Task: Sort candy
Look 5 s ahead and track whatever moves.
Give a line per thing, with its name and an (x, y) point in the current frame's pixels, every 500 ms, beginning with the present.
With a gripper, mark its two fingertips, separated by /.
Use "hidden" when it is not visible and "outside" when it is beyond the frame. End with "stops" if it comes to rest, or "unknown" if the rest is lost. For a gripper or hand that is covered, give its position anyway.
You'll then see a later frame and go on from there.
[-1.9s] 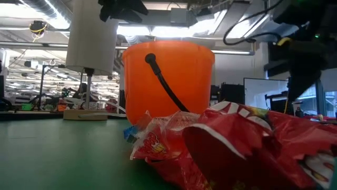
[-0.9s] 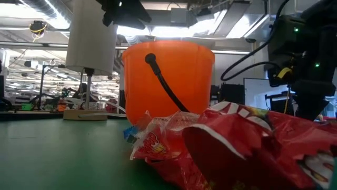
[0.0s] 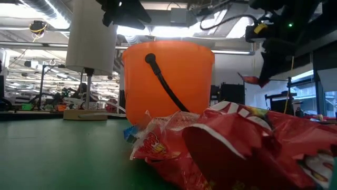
red wrapped candy: (253, 80) (210, 34) (189, 24) hidden hidden hidden hidden hidden hidden hidden hidden
small pale orange candy: hidden hidden hidden hidden hidden hidden hidden hidden (244, 90) (224, 64) (203, 37)
robot's left gripper: (145, 27)/(150, 21) (144, 27)/(150, 21) (145, 27)/(150, 20) (145, 27)/(150, 20) (144, 27)/(150, 21) (144, 27)/(150, 21) (144, 27)/(150, 21) (144, 27)/(150, 21) (144, 27)/(150, 21) (144, 28)/(149, 22) (139, 33)/(145, 29)
robot's right gripper: (258, 83)/(258, 83) (204, 24)/(204, 24) (189, 37)/(189, 37) (190, 35)/(189, 41) (242, 65)/(242, 66) (282, 106)/(285, 105) (290, 125)/(294, 124) (289, 128)/(291, 127) (259, 105)/(259, 105) (213, 61)/(213, 61) (201, 35)/(201, 35)

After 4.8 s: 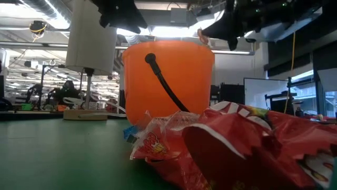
robot's left gripper: (141, 31)/(146, 27) (128, 31)/(134, 29) (120, 18)/(126, 14) (121, 23)/(125, 14) (120, 30)/(124, 21) (120, 30)/(124, 21) (122, 28)/(125, 18) (122, 29)/(125, 19) (122, 28)/(125, 18) (123, 26)/(125, 16) (124, 24)/(124, 13)
robot's right gripper: (202, 34)/(202, 34) (197, 41)/(197, 41) (181, 47)/(181, 47) (172, 57)/(172, 57) (171, 72)/(171, 72) (169, 73)/(172, 77) (196, 48)/(197, 53) (251, 74)/(254, 78) (290, 104)/(299, 107) (325, 125)/outside (334, 133)/outside

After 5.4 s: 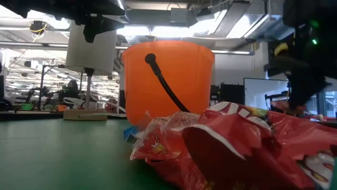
red wrapped candy: (287, 107) (204, 4) hidden (170, 1) (170, 7) (169, 14) (169, 21) (170, 27) (171, 33) (170, 34) hidden
robot's left gripper: (124, 24)/(124, 13) (124, 26)/(124, 14) (123, 27)/(124, 16) (123, 26)/(123, 15) (123, 30)/(124, 19) (123, 29)/(124, 18) (123, 28)/(125, 17) (124, 21)/(125, 8) stops
robot's right gripper: (290, 107)/(290, 107) outside outside outside (166, 5)/(166, 6) (169, 16)/(169, 17) (172, 26)/(173, 27) (173, 28)/(173, 29) (175, 35)/(175, 36) (174, 37)/(175, 38) (172, 36)/(175, 45)

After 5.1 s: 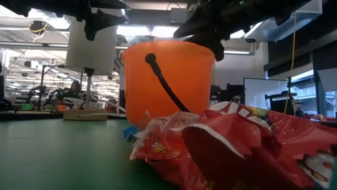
robot's left gripper: (125, 19)/(125, 6) (125, 19)/(125, 6) (125, 20)/(125, 8) (124, 21)/(124, 9) (123, 29)/(123, 17) stops
robot's right gripper: (174, 36)/(177, 46) (210, 44)/(212, 52) (288, 89)/(291, 92) (325, 113)/(330, 113) (334, 129)/outside (327, 128)/outside (336, 138)/outside outside outside outside (320, 129)/(322, 128)

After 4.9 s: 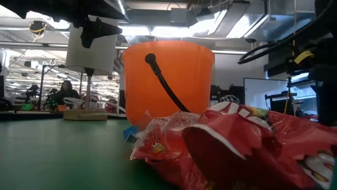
white and brown candy bar: hidden hidden hidden hidden hidden hidden hidden (298, 102) (262, 62) (237, 32) hidden
large red Skittles bag: (263, 149) (263, 149) (263, 149) (263, 149) (263, 149) (263, 149) (252, 148) stops
clear and red candy bag: (172, 147) (172, 147) (172, 147) (172, 147) (172, 147) (172, 147) (163, 148) stops
robot's left gripper: (123, 30)/(124, 18) (123, 30)/(124, 17) (125, 19)/(124, 4) (124, 16)/(123, 1) (124, 17)/(123, 2) (124, 15)/(122, 0) (124, 16)/(122, 1) (124, 16)/(122, 1) (124, 16)/(122, 0) (124, 15)/outside (138, 2)/outside
robot's right gripper: (321, 129)/(323, 128) (319, 128)/(321, 127) (280, 71)/(282, 73) (307, 94)/(309, 94) (327, 119)/(332, 115) (327, 139)/(332, 137) (330, 140)/(332, 139) (298, 104)/(300, 106) (263, 69)/(266, 75) outside/(218, 13) outside

